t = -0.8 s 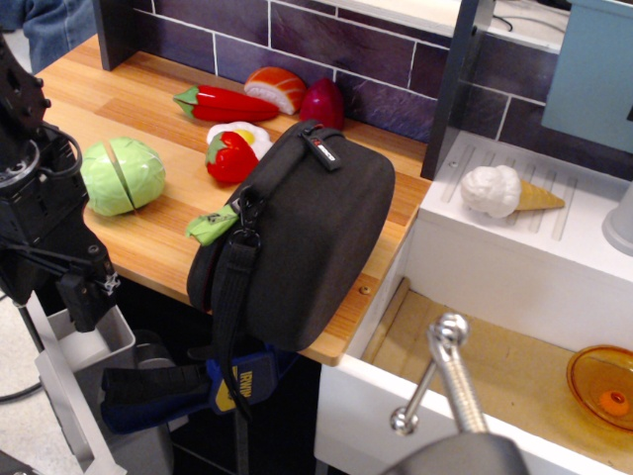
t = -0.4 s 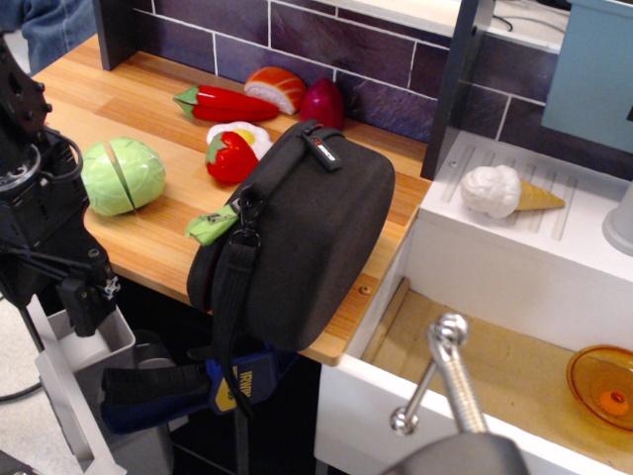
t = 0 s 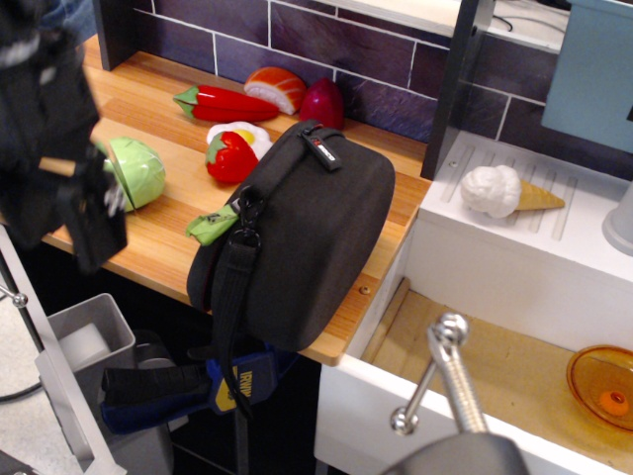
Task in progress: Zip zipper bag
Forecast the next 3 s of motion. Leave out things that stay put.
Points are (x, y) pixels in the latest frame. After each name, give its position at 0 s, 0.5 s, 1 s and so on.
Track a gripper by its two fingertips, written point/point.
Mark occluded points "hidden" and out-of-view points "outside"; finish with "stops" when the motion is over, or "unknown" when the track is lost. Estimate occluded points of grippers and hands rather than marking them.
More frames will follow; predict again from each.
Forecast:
black robot gripper: (27, 245)/(90, 271) (98, 222)/(156, 260) (150, 214)/(203, 258) (170, 229)/(216, 267) (179, 245)/(204, 263) (168, 298)/(183, 309) (159, 361)/(174, 372)

